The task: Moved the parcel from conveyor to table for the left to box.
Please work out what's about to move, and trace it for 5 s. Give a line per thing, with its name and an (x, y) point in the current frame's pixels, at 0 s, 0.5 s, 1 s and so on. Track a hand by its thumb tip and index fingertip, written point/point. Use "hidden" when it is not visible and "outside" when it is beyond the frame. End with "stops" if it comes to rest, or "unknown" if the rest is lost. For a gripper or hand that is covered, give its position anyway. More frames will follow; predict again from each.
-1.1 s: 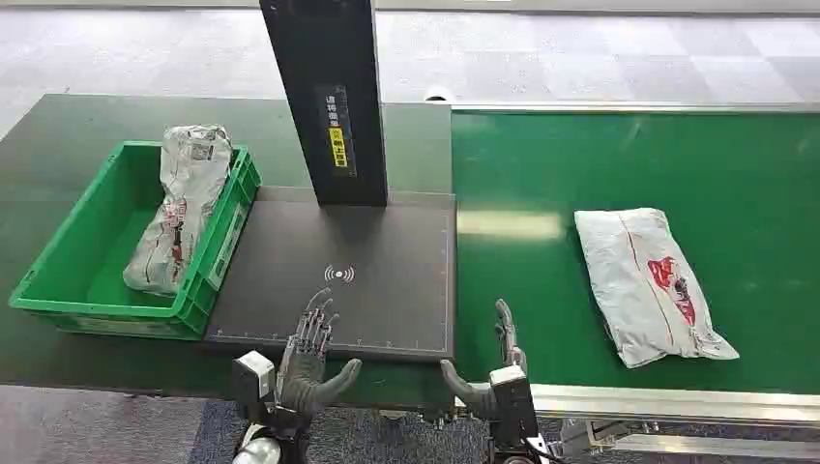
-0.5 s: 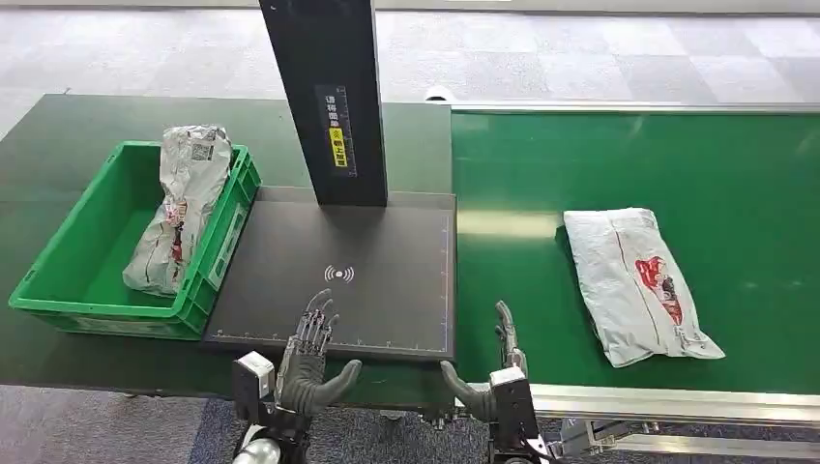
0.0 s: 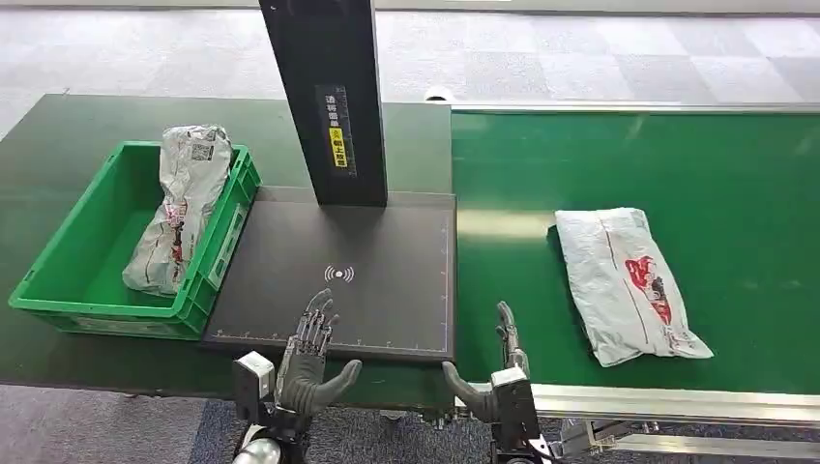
white plastic parcel with red print: (625, 285) (615, 285) (605, 283) (589, 276) (571, 268) (522, 262) (427, 261) (383, 267) (364, 279) (370, 294) (374, 296)
left robot hand: (357, 363)/(329, 291) (359, 368)/(332, 294) (368, 368)/(342, 292) (369, 363)/(343, 288) (367, 357)/(339, 284) (346, 341)/(311, 269) (301, 312)/(252, 239) (280, 294)/(224, 228) (291, 293)/(236, 220) (327, 307)/(282, 224) (349, 308)/(313, 233)
right robot hand: (447, 365)/(501, 304) (465, 359)/(524, 299) (567, 310)/(628, 268) (577, 294)/(627, 258) (562, 281)/(602, 249) (519, 272)/(550, 239) (435, 271)/(461, 229) (391, 269)/(419, 228) (389, 261)/(423, 203) (421, 252)/(466, 166) (479, 260)/(539, 165)

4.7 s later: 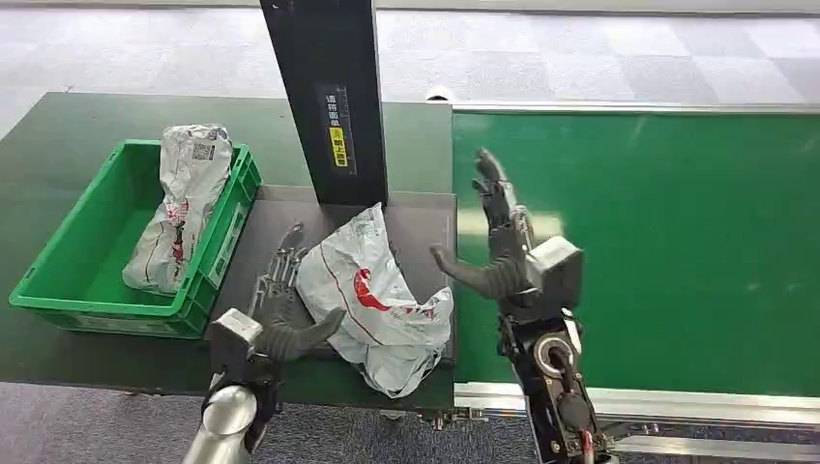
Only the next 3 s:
white plastic parcel with red print: (373, 300) (375, 294) (378, 288) (336, 254) (196, 181) (99, 152) (142, 185)
left robot hand: (341, 313)/(300, 226) (355, 305)/(322, 237) (369, 297)/(344, 249) (326, 258)/(289, 229) (195, 182)/(131, 157) (122, 144)/(50, 112) (138, 146)/(58, 111)
right robot hand: (434, 249)/(483, 151) (508, 267)/(577, 174) (582, 285)/(670, 197) (627, 301)/(727, 218) (622, 306)/(722, 228) (613, 302)/(705, 225) (603, 300)/(688, 226)

